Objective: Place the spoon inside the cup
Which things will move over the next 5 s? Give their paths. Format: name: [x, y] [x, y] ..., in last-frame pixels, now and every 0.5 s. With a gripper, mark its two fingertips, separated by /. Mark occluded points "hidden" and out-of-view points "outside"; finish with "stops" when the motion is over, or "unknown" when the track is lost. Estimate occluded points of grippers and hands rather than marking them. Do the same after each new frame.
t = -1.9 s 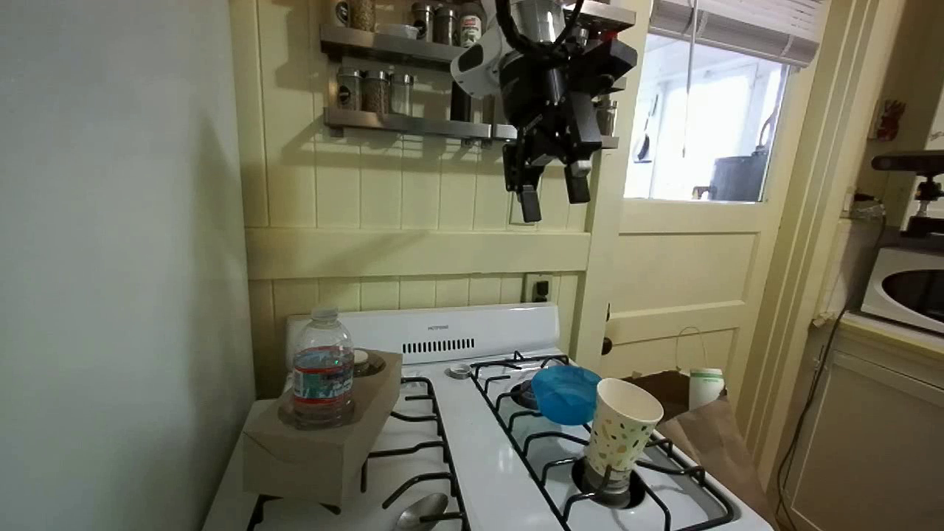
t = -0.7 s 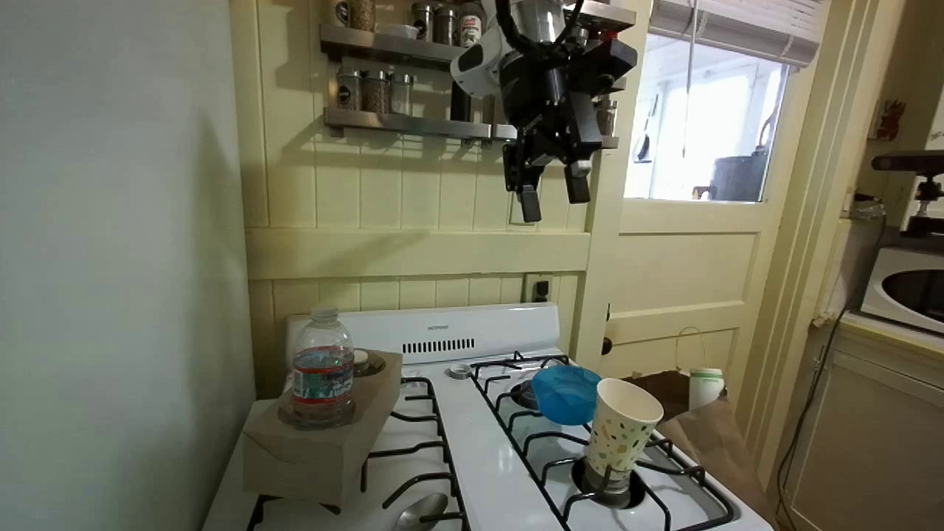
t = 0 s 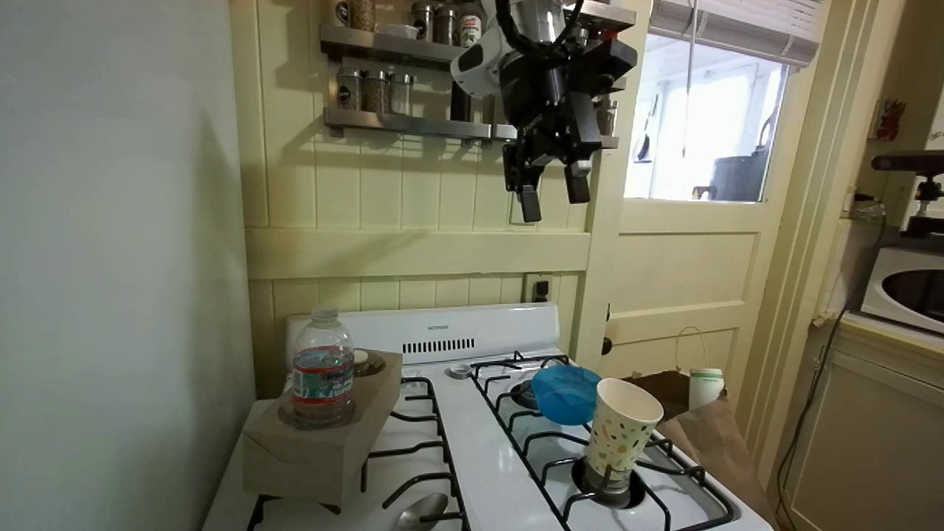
gripper: [536, 221]/[580, 204] [533, 250]/[558, 226] [556, 326]/[552, 311] [590, 402]/[567, 401] [578, 407]/[531, 400] [546, 461]/[473, 448] [548, 477]/[475, 476] [533, 466]/[463, 459] [541, 461]/[499, 461] [539, 459]/[501, 460] [522, 463]/[477, 461]

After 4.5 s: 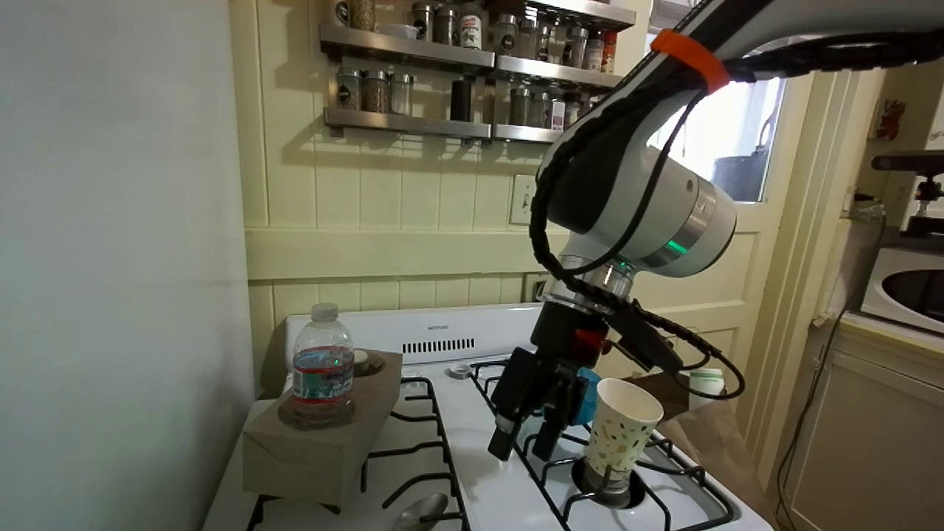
gripper: [538, 459]/[500, 459] [520, 465]/[475, 462] [502, 487]/[457, 485] [486, 483]/[450, 485] [471, 491]/[436, 494] [454, 494]/[439, 495] [457, 496]/[433, 498] [452, 503]/[431, 505] [451, 505]/[428, 506] [450, 503]/[426, 504] [442, 511]/[424, 513]

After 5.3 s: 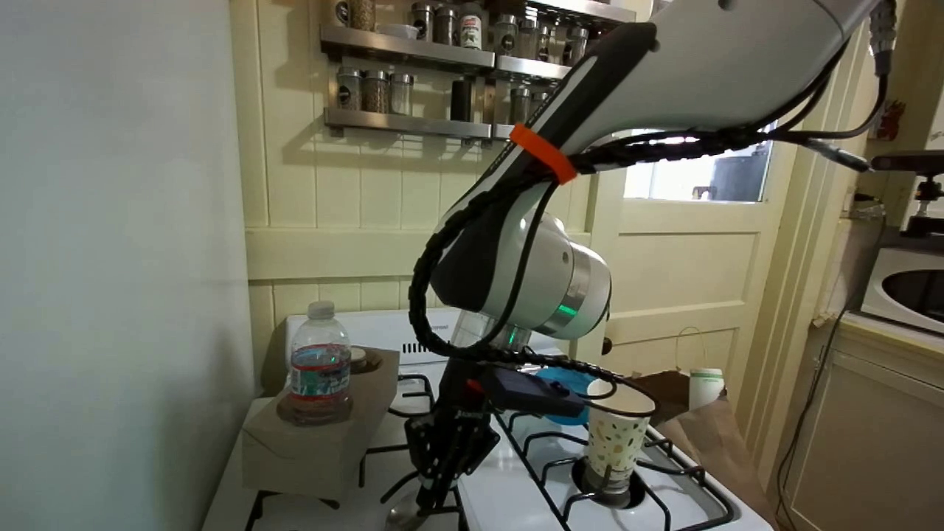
metal spoon: [404, 521] [423, 514] [442, 508] [461, 503] [478, 501] [496, 500] [509, 499] stops
gripper: [432, 506]/[424, 507] [429, 497]/[422, 498] [461, 501]/[453, 501] [520, 476]/[512, 477] [573, 441]/[566, 441] [589, 420]/[582, 420] [616, 378]/[609, 377] [609, 407]/[584, 415] [601, 457]/[594, 494] [594, 458]/[619, 504] [590, 456]/[621, 502]

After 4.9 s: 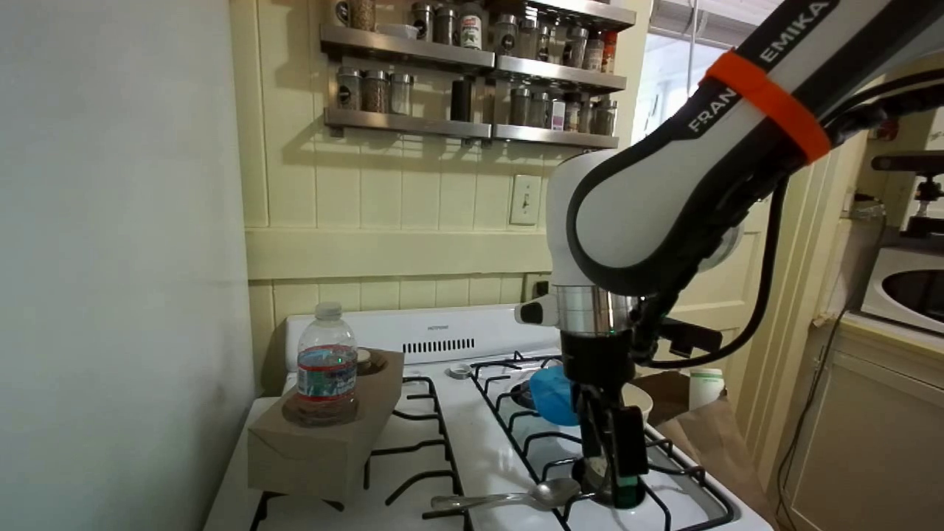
metal spoon: [509, 499] [509, 499] [509, 497] [509, 494] [509, 491] [495, 475] [504, 433] [530, 361] [546, 322] [561, 326] [572, 339]
gripper: [591, 457]/[623, 502] [531, 435]/[567, 485] [497, 461]/[532, 515] [500, 492]/[518, 528] [503, 495]/[505, 501] [496, 483]/[499, 489] [490, 445]/[493, 450] [517, 354]/[519, 358] [530, 325]/[532, 328] [560, 319]/[561, 322] [560, 337]/[561, 339]

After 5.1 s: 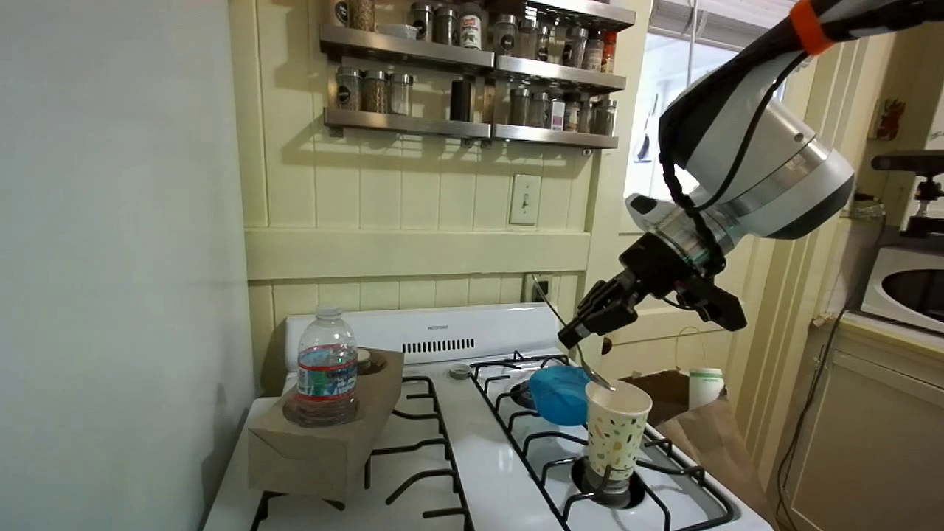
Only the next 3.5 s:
metal spoon: [575, 342] [579, 345] [591, 349] [589, 368] [593, 384] [596, 399] [599, 414] [599, 416]
gripper: [562, 342]/[562, 345] [566, 347]/[567, 350] [580, 352]/[582, 355] [581, 376]/[583, 379] [587, 392]/[590, 395] [588, 396]/[595, 407] [596, 369]/[615, 397] [611, 332]/[639, 366]

